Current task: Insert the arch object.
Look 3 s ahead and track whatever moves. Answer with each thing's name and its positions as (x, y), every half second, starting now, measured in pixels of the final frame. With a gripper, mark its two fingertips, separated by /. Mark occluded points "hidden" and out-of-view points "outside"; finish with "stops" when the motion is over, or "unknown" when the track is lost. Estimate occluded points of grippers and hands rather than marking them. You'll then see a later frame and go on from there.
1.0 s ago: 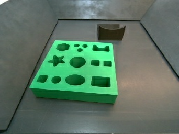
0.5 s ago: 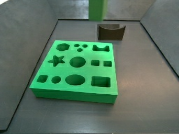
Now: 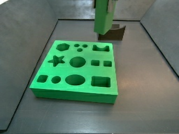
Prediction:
green arch block: (105, 13) (104, 18) (105, 23) (105, 28) (104, 33) (104, 34) (102, 39)
robot gripper: (110, 12)/(95, 8) (106, 18)/(95, 13) (102, 24)/(96, 18) (99, 28)/(97, 22) (97, 31)/(98, 25) (97, 34)/(99, 27) (96, 39)/(97, 32)

